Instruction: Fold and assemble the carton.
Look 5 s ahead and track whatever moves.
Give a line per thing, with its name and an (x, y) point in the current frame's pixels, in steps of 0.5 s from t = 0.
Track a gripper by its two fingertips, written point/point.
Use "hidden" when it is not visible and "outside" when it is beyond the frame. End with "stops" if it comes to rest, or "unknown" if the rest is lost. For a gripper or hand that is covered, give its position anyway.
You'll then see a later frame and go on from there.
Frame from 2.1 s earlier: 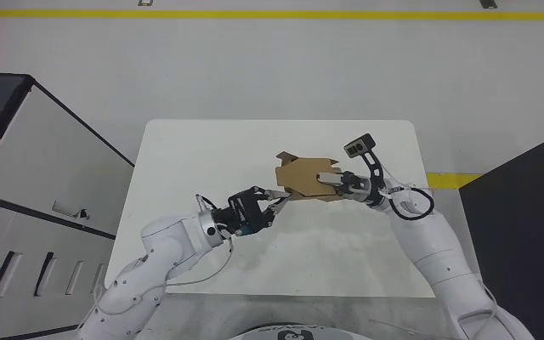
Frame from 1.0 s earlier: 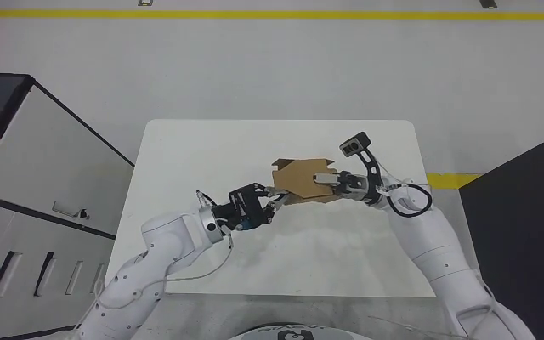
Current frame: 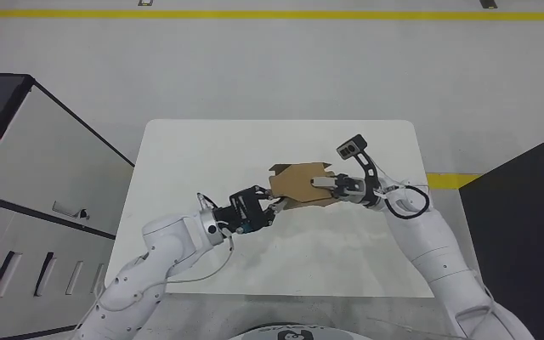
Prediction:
robot's left gripper: (291, 192)/(291, 193) (289, 190)/(290, 191) (293, 196)/(294, 197) (286, 189)/(287, 189) (269, 168)/(269, 169) (273, 168)/(273, 168) (280, 174)/(280, 175) (284, 175)/(284, 175) (289, 176)/(290, 177) (292, 178)/(292, 179) (293, 181)/(294, 181)

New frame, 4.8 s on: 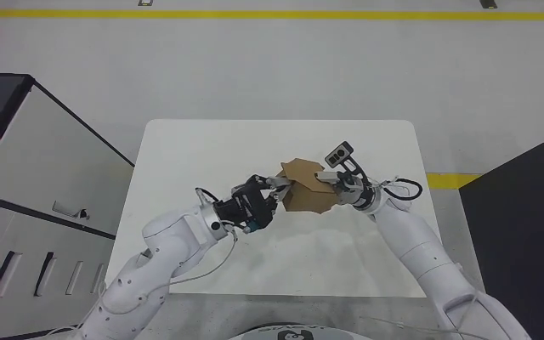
brown cardboard carton: (309, 186) (308, 189) (307, 190) (308, 188) (308, 187) (308, 186) (307, 189) (306, 192) (305, 195) (305, 197) (305, 200)
robot's left gripper: (292, 178)/(292, 179) (295, 183)/(295, 183) (292, 182)/(292, 183) (280, 172)/(280, 172) (275, 166)/(276, 167) (284, 173)/(284, 173) (291, 181)/(291, 181) (288, 179)/(288, 180) (287, 181)/(287, 182) (291, 187)/(291, 187) (294, 191)/(294, 192)
robot's right gripper: (312, 179)/(312, 179) (311, 180)/(310, 181) (310, 182)/(309, 182) (313, 179)/(312, 180) (313, 177)/(312, 178) (310, 175)/(309, 175) (307, 179)/(306, 180) (307, 180)/(307, 181) (307, 184)/(306, 185) (305, 187)/(305, 188) (306, 190)/(305, 191)

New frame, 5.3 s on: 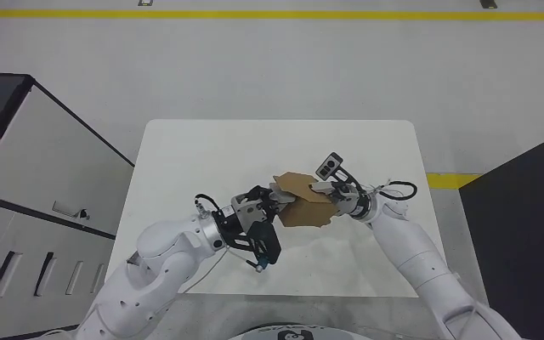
brown cardboard carton: (305, 201) (305, 201) (305, 200) (307, 198) (310, 195) (311, 195) (310, 197) (317, 195) stops
robot's left gripper: (294, 189)/(294, 190) (296, 190)/(296, 191) (297, 191)/(297, 191) (297, 189)/(297, 189) (290, 180)/(290, 180) (276, 165)/(276, 165) (287, 176)/(287, 176) (290, 179)/(290, 180) (300, 190)/(300, 190) stops
robot's right gripper: (307, 191)/(307, 191) (306, 191)/(306, 191) (306, 190)/(306, 191) (308, 188)/(307, 189) (314, 185)/(314, 185) (316, 186)/(316, 187) (312, 190)/(312, 190) (321, 188)/(321, 188) (322, 186)/(322, 186) (319, 191)/(319, 191) (320, 190)/(320, 191)

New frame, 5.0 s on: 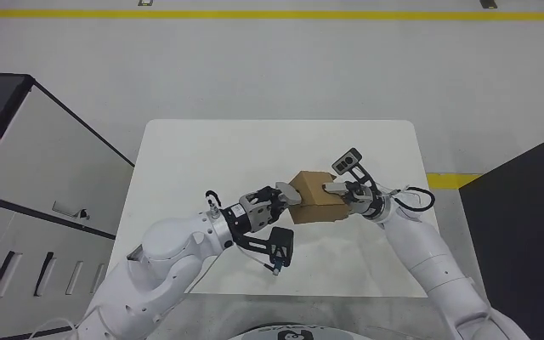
brown cardboard carton: (318, 197) (318, 198) (317, 199) (317, 199) (316, 201) (317, 199) (320, 197) (326, 197) (331, 195) (330, 195) (333, 186)
robot's left gripper: (298, 190)/(298, 191) (302, 195)/(301, 196) (304, 200)/(304, 200) (306, 201)/(306, 202) (307, 202)/(306, 203) (299, 189)/(299, 190) (290, 177)/(291, 181) (260, 146)/(285, 203) (247, 141)/(272, 198) (233, 148)/(248, 205) (226, 155)/(239, 221)
robot's right gripper: (320, 190)/(320, 191) (320, 190)/(320, 191) (319, 191)/(319, 191) (318, 191)/(318, 192) (316, 194)/(315, 195) (320, 192)/(320, 193) (322, 191)/(322, 191) (336, 191)/(335, 191) (340, 187)/(339, 188) (323, 204)/(323, 204) (322, 200)/(322, 200)

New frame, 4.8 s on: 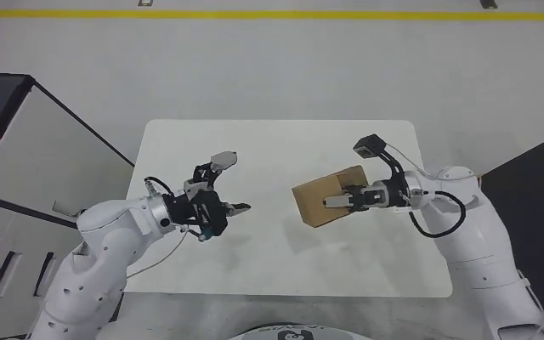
brown cardboard carton: (330, 195) (338, 173) (335, 167) (331, 163) (328, 163) (323, 166) (306, 170) (297, 175) (295, 181) (294, 185) (293, 187)
robot's left gripper: (231, 149)/(249, 208) (234, 162)/(243, 226) (238, 169)/(247, 232) (228, 159)/(236, 218) (224, 156)/(231, 215) (197, 153)/(208, 212) (200, 156)/(210, 217) stops
robot's right gripper: (322, 204)/(322, 204) (325, 191)/(325, 190) (324, 191)/(325, 190) (317, 184)/(317, 184) (316, 185)/(316, 184) (316, 185)/(316, 184) (302, 189)/(302, 188) (296, 192)/(296, 191) (296, 199)/(296, 198) (294, 201)/(294, 201) (294, 210)/(293, 197)

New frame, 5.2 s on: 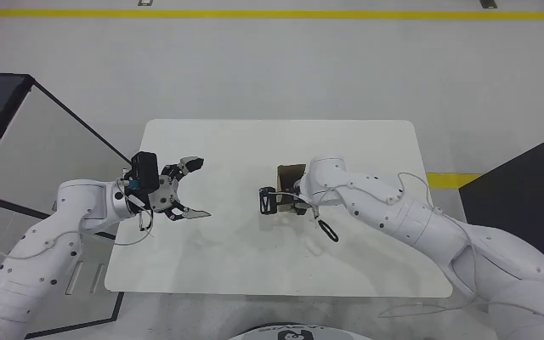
robot's left gripper: (200, 156)/(210, 217) (200, 156)/(210, 217) (200, 156)/(210, 217) (226, 175)/(231, 227) (243, 201)/(243, 201) (267, 191)/(267, 191) (276, 188)/(276, 188) (282, 181)/(282, 181) (288, 183)/(288, 183) stops
robot's right gripper: (292, 211)/(291, 193) (285, 212)/(288, 183) (291, 225)/(298, 176) (313, 211)/(315, 178) (312, 185)/(312, 184) (313, 180)/(313, 180) (308, 181)/(308, 181) (306, 181)/(306, 181) (302, 183)/(302, 183) (300, 183)/(300, 183) (297, 185)/(297, 185)

